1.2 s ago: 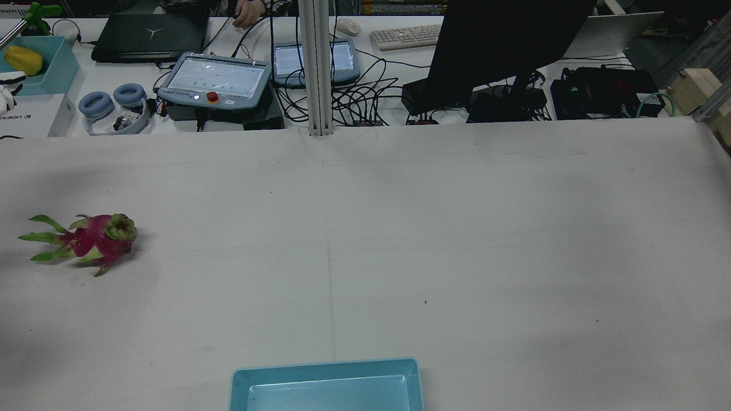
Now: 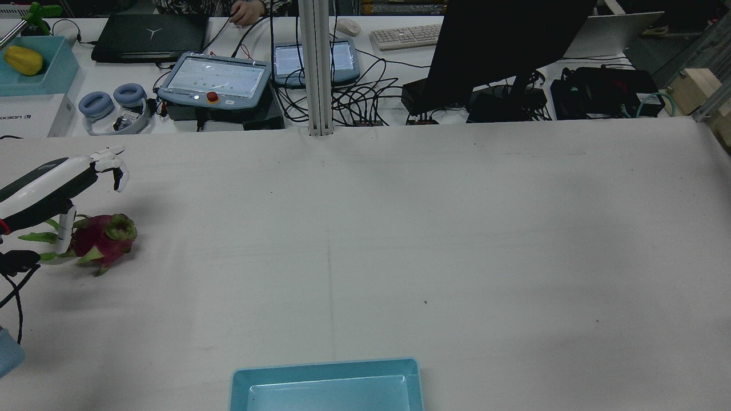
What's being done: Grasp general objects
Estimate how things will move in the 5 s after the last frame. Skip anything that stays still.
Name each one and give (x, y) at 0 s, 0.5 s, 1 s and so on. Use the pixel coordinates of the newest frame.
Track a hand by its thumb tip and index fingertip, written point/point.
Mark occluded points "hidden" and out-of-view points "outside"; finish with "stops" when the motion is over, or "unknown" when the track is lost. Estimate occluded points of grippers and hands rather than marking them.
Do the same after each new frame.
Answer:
pink dragon fruit: (96, 239) (96, 239) (96, 239) (96, 239) (105, 241) (107, 239) (109, 238) (131, 237) (207, 252) (289, 328) hidden
five-fingered robot hand: (62, 252)/(118, 192) (58, 259)/(115, 202) (57, 265)/(114, 210) (60, 268)/(118, 212) (77, 280)/(138, 225) (74, 278)/(139, 224) (71, 276)/(139, 223) (85, 273)/(158, 224) (149, 274)/(231, 241) (239, 350)/(327, 332) (309, 401)/(400, 398)

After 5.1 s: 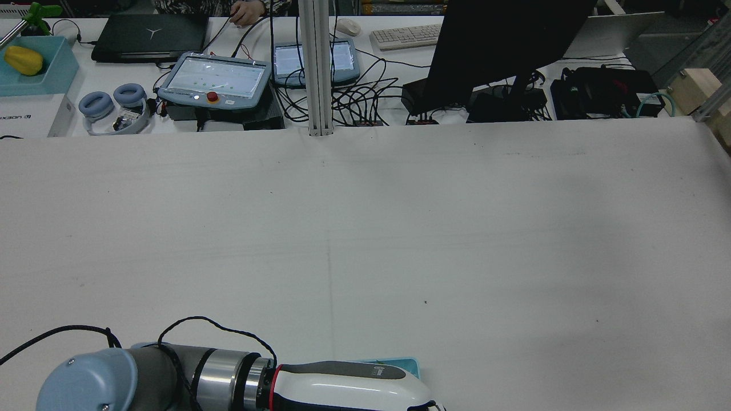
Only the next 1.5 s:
five-fingered robot hand: (323, 410)/(415, 410) (317, 410)/(406, 410) (300, 410)/(386, 410) (256, 396)/(340, 382)

